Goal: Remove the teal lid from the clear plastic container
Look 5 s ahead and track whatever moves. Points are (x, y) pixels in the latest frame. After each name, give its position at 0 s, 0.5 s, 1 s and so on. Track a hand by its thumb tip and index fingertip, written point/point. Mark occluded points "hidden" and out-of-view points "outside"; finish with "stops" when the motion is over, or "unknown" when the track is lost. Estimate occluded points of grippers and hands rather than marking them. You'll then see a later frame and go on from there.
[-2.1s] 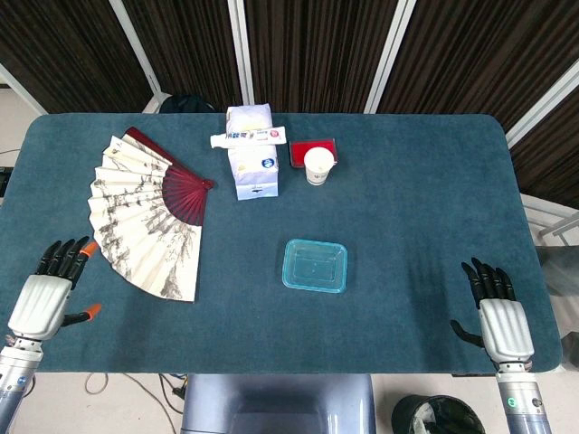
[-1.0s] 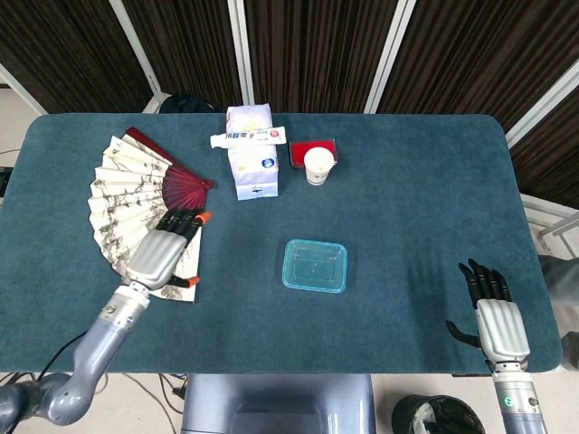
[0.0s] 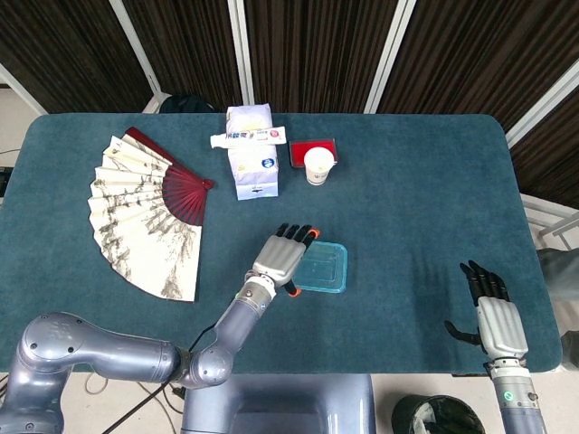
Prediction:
teal plastic lid: (315, 266) (319, 268) (322, 267) (324, 265) (328, 263) (330, 282) (328, 292) (330, 289) (329, 285) (326, 280) (325, 279)
clear plastic container: (315, 267) (319, 269) (322, 268) (324, 266) (328, 263) (330, 283) (328, 293) (330, 290) (329, 286) (326, 281) (325, 280)
left robot hand: (299, 291)/(318, 231) (310, 294)/(329, 236) (314, 295)/(333, 237) (315, 291)/(337, 234) (316, 287)/(341, 233) (311, 303)/(348, 255) (306, 308)/(349, 265) (310, 308)/(349, 262) (312, 304)/(347, 257) (312, 300)/(344, 252) (312, 300)/(345, 251)
right robot hand: (446, 323)/(461, 264) (446, 323)/(461, 265) (446, 323)/(461, 265) (446, 322)/(462, 264) (447, 320)/(463, 263) (424, 314)/(438, 254) (388, 310)/(396, 252) (356, 307)/(362, 249) (351, 308)/(358, 251) (351, 311)/(358, 254) (348, 314)/(354, 257)

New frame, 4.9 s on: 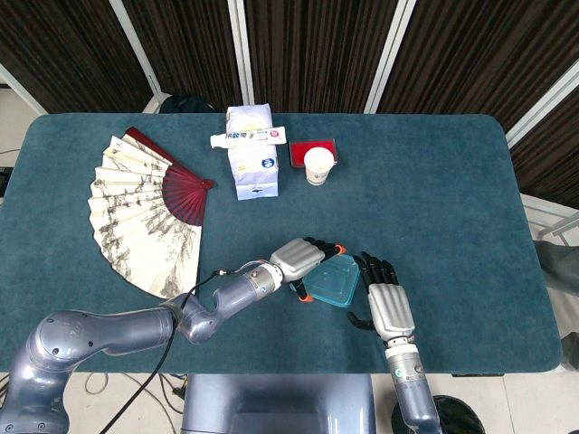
robot's left hand: (324, 270) (327, 273) (326, 273) (327, 274) (326, 271) (327, 274) (329, 276) (326, 277) (325, 280) (327, 283) (327, 284)

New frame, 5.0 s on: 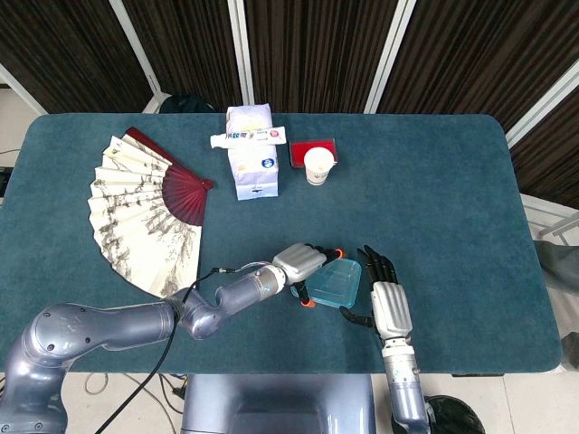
teal plastic lid: (327, 281) (325, 280) (324, 279) (324, 278) (324, 276) (326, 276) (328, 276) (327, 274) (331, 271) (342, 260) (365, 240)
left robot hand: (313, 304)/(342, 253) (312, 303)/(341, 253) (312, 303)/(339, 252) (311, 303)/(338, 252) (310, 304)/(339, 252) (311, 305)/(343, 253) (311, 305)/(345, 252) (307, 301)/(342, 249) (306, 296)/(340, 244) (306, 287)/(338, 231) (294, 269)/(322, 209)
right robot hand: (341, 307)/(358, 250) (339, 305)/(356, 246) (339, 303)/(356, 243) (338, 301)/(356, 241) (337, 296)/(356, 238) (341, 295)/(356, 241) (347, 300)/(353, 261) (345, 297)/(348, 285) (343, 297)/(347, 287) (346, 292)/(352, 285) (369, 277)/(374, 267)

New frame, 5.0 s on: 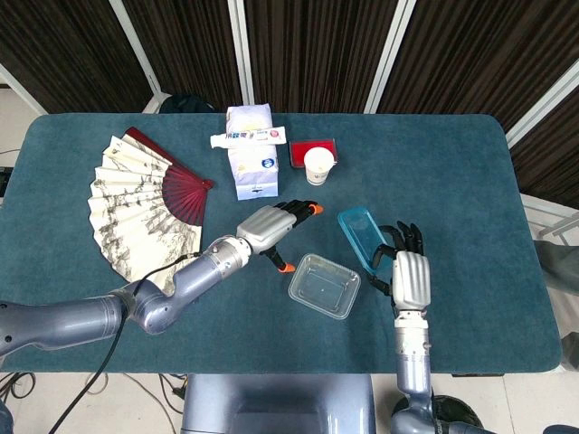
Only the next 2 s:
teal plastic lid: (365, 240) (427, 228) (446, 259) (451, 278) (451, 278)
left robot hand: (294, 269)/(322, 209) (261, 259)/(282, 195) (215, 273)/(231, 208) (164, 296)/(170, 230) (133, 312)/(131, 245)
right robot hand: (369, 277)/(374, 267) (423, 256)/(431, 251) (452, 285)/(462, 257) (473, 309)/(491, 248) (479, 315)/(496, 253)

